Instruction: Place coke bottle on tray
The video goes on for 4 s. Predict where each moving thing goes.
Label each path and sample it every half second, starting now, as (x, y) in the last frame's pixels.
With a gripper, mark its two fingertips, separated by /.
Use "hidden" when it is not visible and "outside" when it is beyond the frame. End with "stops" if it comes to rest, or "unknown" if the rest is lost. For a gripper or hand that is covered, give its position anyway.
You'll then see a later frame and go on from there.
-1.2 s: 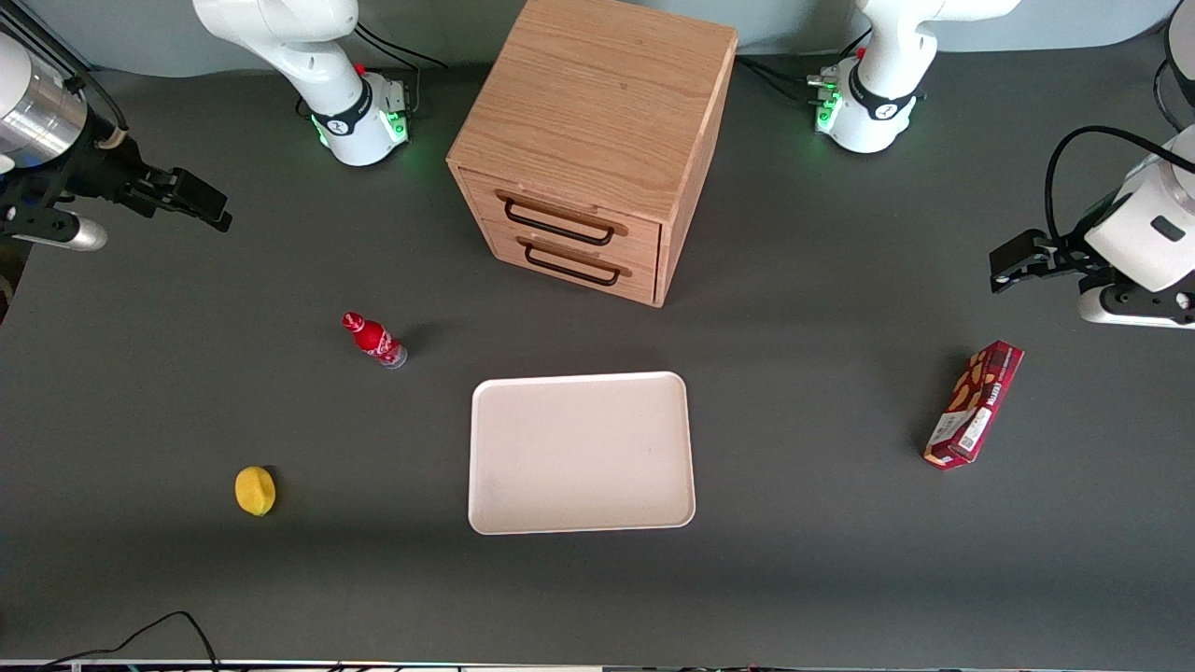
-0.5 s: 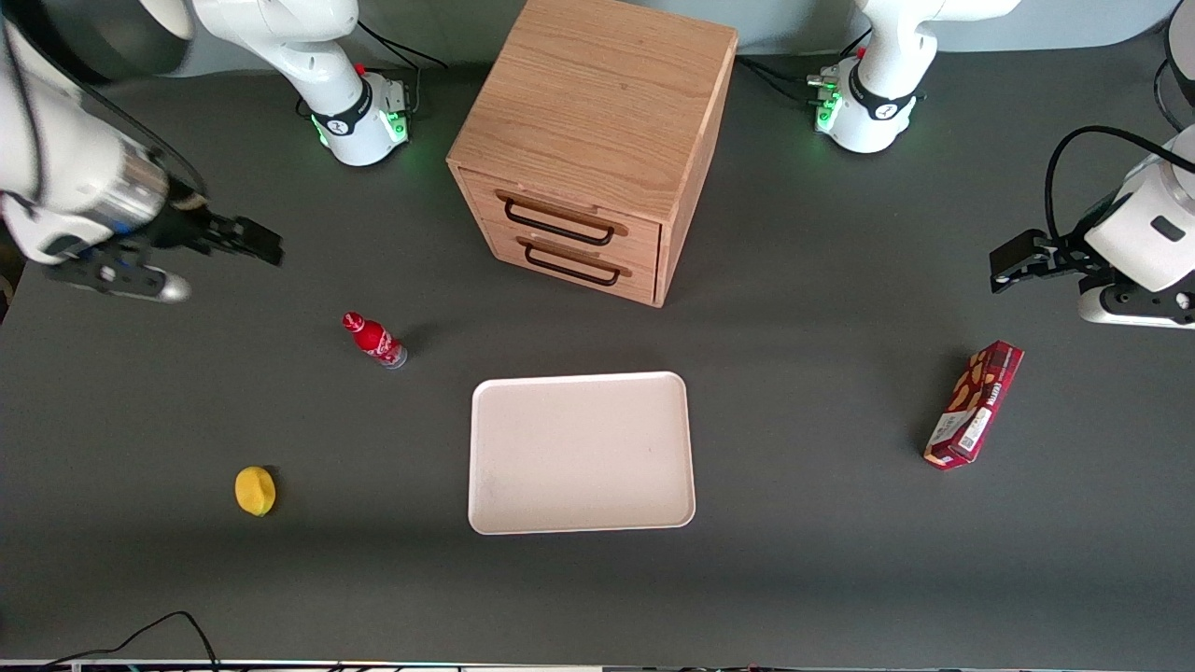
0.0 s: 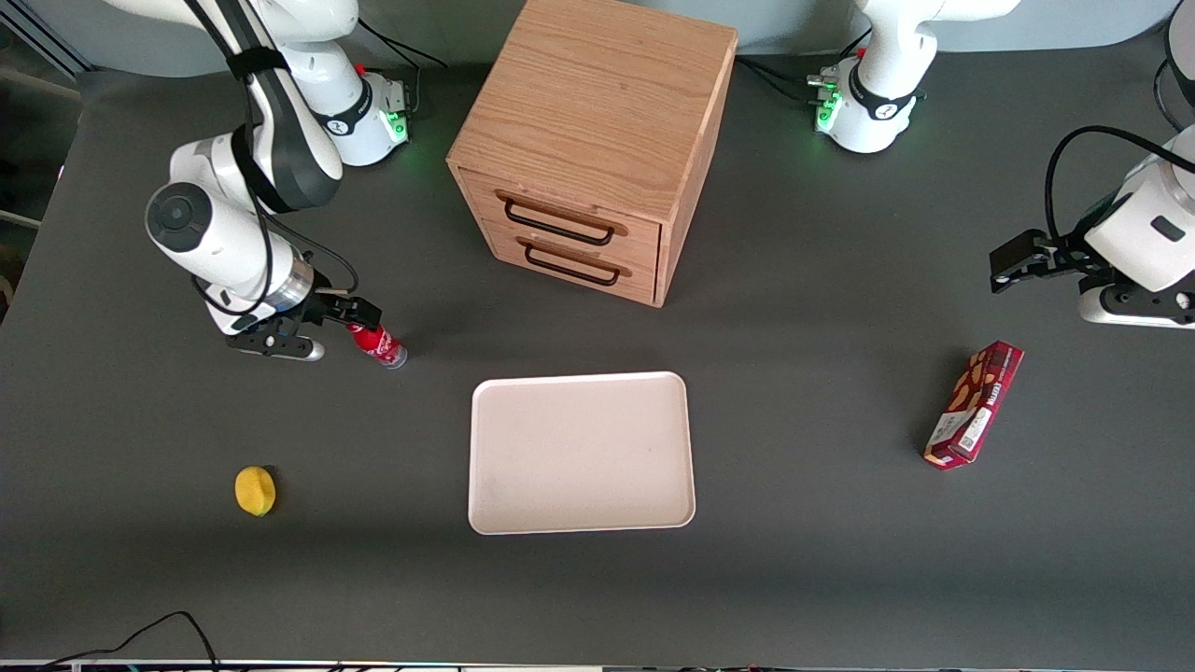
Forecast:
red coke bottle: (375, 342) (370, 337) (365, 333) (396, 382) (436, 444) (484, 479) stops
left gripper: (370, 327)/(379, 312) (360, 322)/(368, 307) (349, 318)/(357, 302) (378, 374)/(387, 358) (417, 445)/(427, 430) (473, 484)/(482, 469) (411, 413)/(419, 397) (328, 324)/(334, 307) (250, 241)/(254, 222)

